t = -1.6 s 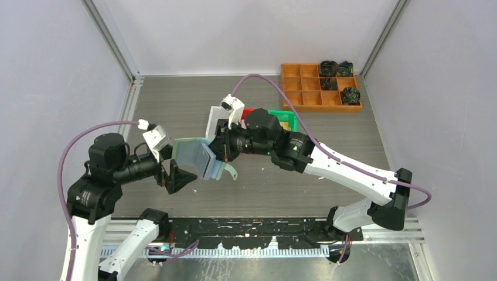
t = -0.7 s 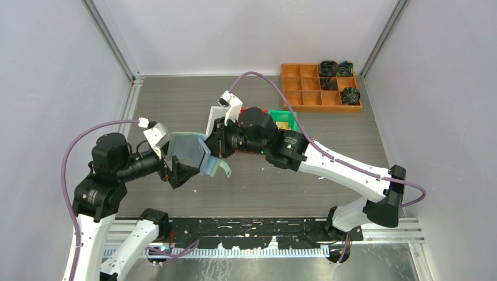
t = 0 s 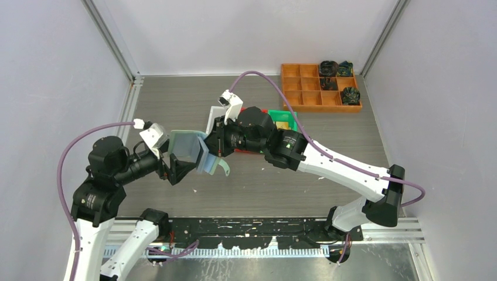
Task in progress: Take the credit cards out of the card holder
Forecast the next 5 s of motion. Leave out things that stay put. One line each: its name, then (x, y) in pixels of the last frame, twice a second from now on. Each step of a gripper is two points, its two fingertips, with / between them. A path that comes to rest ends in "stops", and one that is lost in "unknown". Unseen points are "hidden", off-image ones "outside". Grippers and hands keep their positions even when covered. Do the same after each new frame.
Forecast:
pale green card holder: (193, 151) (196, 151) (200, 151) (200, 154) (206, 166) (209, 173) (209, 170) (206, 165) (204, 155) (207, 143) (208, 139)
black credit card: (183, 146) (188, 146) (192, 146) (188, 147) (192, 160) (194, 169) (194, 166) (193, 162) (195, 154) (200, 142) (201, 138)
robot's left gripper: (181, 143)/(197, 162) (178, 144)/(191, 157) (176, 145)/(185, 154) (174, 143)/(183, 152) (169, 138)/(189, 162) (185, 150)/(195, 171) (193, 164)/(193, 165) (190, 160)/(191, 161) (194, 152)/(195, 153) (198, 141)/(199, 141) (200, 137)/(201, 137)
robot's right gripper: (200, 146)/(201, 145) (200, 146)/(202, 145) (203, 146)/(204, 146) (201, 152)/(202, 151) (207, 163)/(208, 162) (211, 170)/(212, 169) (211, 171)/(213, 159) (234, 130)/(246, 121) (222, 134)/(224, 133) (208, 148)/(210, 149) (204, 146)/(206, 146)

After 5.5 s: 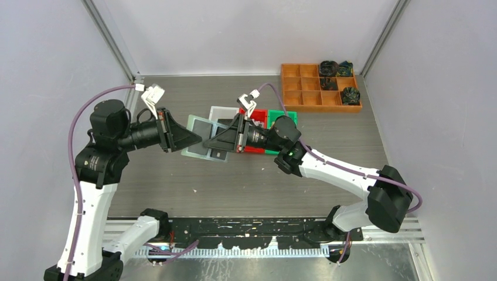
pale green card holder: (207, 139) (207, 135) (204, 134) (203, 133) (203, 134) (203, 134) (201, 132) (194, 127) (190, 137) (192, 144) (192, 146)
black credit card: (201, 137) (202, 134) (205, 134) (204, 134) (205, 135) (205, 136) (204, 135) (233, 122) (239, 112) (225, 127) (225, 128)
robot's left gripper: (200, 136)/(202, 137) (203, 135)/(203, 136) (202, 134)/(202, 134) (201, 133)/(201, 133) (200, 133)/(200, 133) (199, 132)/(199, 132) (196, 129)/(196, 129) (189, 122)/(190, 123) (185, 136)/(186, 137) (186, 142)/(187, 143) (186, 144)/(187, 145)
robot's right gripper: (204, 143)/(204, 143) (206, 140)/(206, 140) (212, 141)/(211, 141) (214, 127)/(212, 128) (216, 129)/(216, 129) (220, 132)/(218, 132) (213, 134)/(213, 134) (251, 117)/(251, 117) (243, 111)/(244, 111) (226, 124)/(226, 124) (227, 122)/(233, 122)

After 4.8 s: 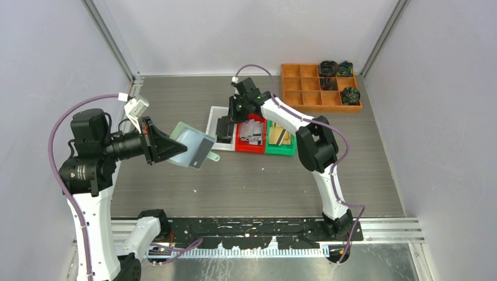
pale green card holder: (192, 146) (192, 147) (193, 148) (194, 139) (196, 131) (198, 122) (196, 123) (193, 126) (192, 128) (191, 141) (190, 154)
robot's left gripper: (186, 144)/(187, 145) (187, 143)/(188, 144) (189, 147)/(190, 148) (192, 156)/(192, 157) (191, 151)/(194, 163) (193, 148)/(197, 158) (187, 142)/(197, 153) (190, 137)/(196, 149) (192, 138)/(193, 139) (190, 148)/(191, 149) (184, 161)/(185, 163)
robot's right gripper: (227, 123)/(228, 124) (229, 107)/(243, 106) (222, 124)/(226, 110) (204, 160)/(204, 149) (199, 154)/(199, 154) (208, 119)/(208, 119) (206, 120)/(206, 120) (206, 118)/(206, 118) (200, 122)/(200, 121) (201, 136)/(206, 130) (213, 149)/(219, 129)

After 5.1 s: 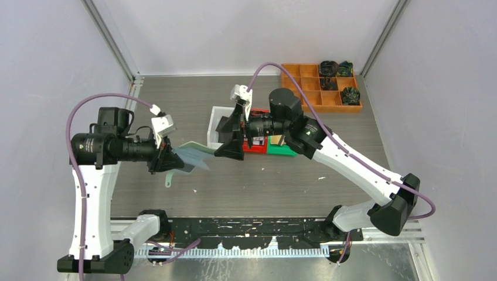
pale green card holder: (190, 158) (186, 158) (182, 158) (183, 158) (184, 158) (188, 153) (193, 146) (196, 138) stops
robot's left gripper: (183, 161)/(184, 163) (182, 161)/(183, 163) (181, 157)/(183, 158) (182, 156)/(184, 158) (184, 157)/(185, 159) (182, 157)/(184, 159) (182, 157)/(183, 159) (181, 158)/(189, 169) (185, 146)/(194, 157) (186, 151)/(188, 152) (183, 149)/(185, 150)
robot's right gripper: (214, 153)/(218, 132) (195, 181)/(196, 152) (181, 179)/(189, 149) (184, 165)/(191, 146) (190, 168)/(198, 144) (194, 154)/(201, 138) (195, 148)/(196, 146) (208, 133)/(209, 132) (205, 135)/(206, 134) (208, 136)/(208, 135) (215, 126)/(222, 118)

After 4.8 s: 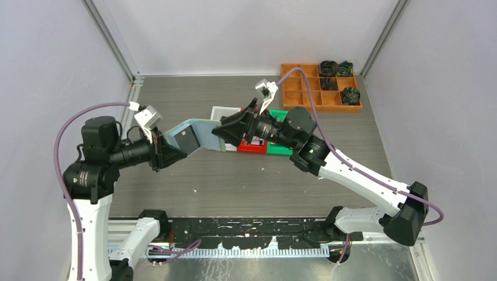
pale green card holder: (195, 136) (193, 137) (197, 141) (199, 141) (198, 142) (196, 149) (197, 159) (194, 193) (193, 203) stops
robot's left gripper: (185, 150)/(186, 152) (180, 151)/(182, 152) (185, 157)/(186, 158) (189, 156)/(190, 157) (190, 156)/(191, 158) (193, 154)/(194, 156) (194, 155)/(195, 159) (194, 156)/(195, 159) (178, 176)/(185, 186) (172, 180)/(180, 187) (177, 181)/(184, 186)
robot's right gripper: (212, 130)/(219, 122) (216, 123)/(222, 117) (201, 138)/(205, 137) (201, 141)/(202, 140) (201, 142)/(201, 142) (199, 151)/(199, 151) (199, 152)/(200, 152) (199, 150)/(200, 150) (210, 177)/(217, 173) (212, 199)/(224, 193) (220, 184)/(232, 179)

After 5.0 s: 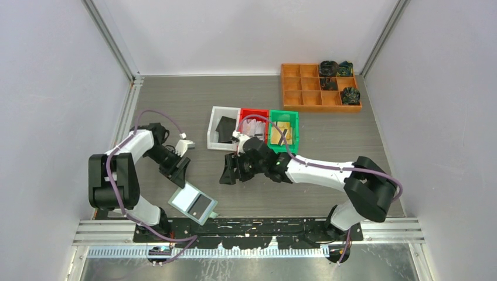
pale green card holder: (193, 203) (193, 204) (202, 171) (204, 177) (205, 183) (206, 183) (205, 181) (206, 170) (210, 143) (214, 131) (209, 140)
robot's left gripper: (178, 182)/(184, 187) (186, 189)/(187, 190) (195, 164)/(195, 165) (198, 175)/(198, 176) (196, 174)/(196, 175) (196, 174)/(196, 175) (196, 173)/(196, 175) (194, 154)/(199, 175) (184, 133)/(199, 150) (201, 135)/(207, 140) (203, 146)/(204, 147)
robot's right gripper: (221, 182)/(233, 177) (222, 174)/(234, 171) (215, 171)/(224, 164) (207, 173)/(211, 158) (200, 175)/(201, 158) (205, 181)/(206, 165) (201, 181)/(200, 166) (197, 164)/(197, 164) (208, 135)/(209, 134) (216, 122)/(216, 121) (207, 127)/(208, 121)

